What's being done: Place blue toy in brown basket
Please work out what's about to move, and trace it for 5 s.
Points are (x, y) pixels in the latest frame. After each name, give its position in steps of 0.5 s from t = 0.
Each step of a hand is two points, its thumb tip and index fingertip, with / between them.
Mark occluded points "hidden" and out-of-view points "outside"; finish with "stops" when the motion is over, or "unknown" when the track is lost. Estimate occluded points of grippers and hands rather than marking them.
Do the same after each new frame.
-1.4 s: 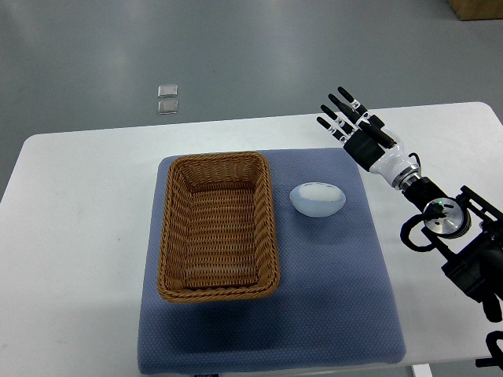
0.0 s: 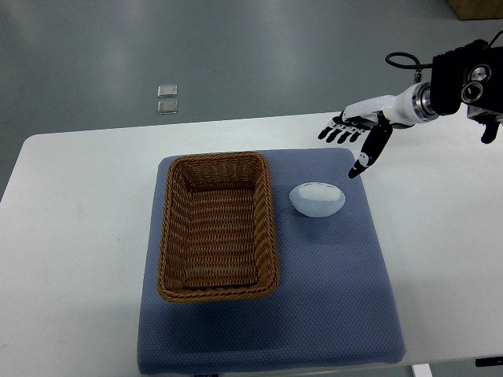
pale blue oval plush toy: (317, 200) (317, 200) (317, 200) (319, 200) (293, 185) (249, 160) (219, 203) (233, 203) (233, 203) (232, 211) (232, 216)
black and white robot hand: (351, 174)/(320, 137) (333, 204)/(303, 168) (327, 214)/(298, 177) (326, 213)/(309, 179) (300, 196)/(287, 163) (259, 168)/(242, 136) (225, 211)/(209, 183) (240, 211)/(224, 182) (236, 197)/(211, 170) (227, 123)/(207, 87) (221, 78)/(204, 37)

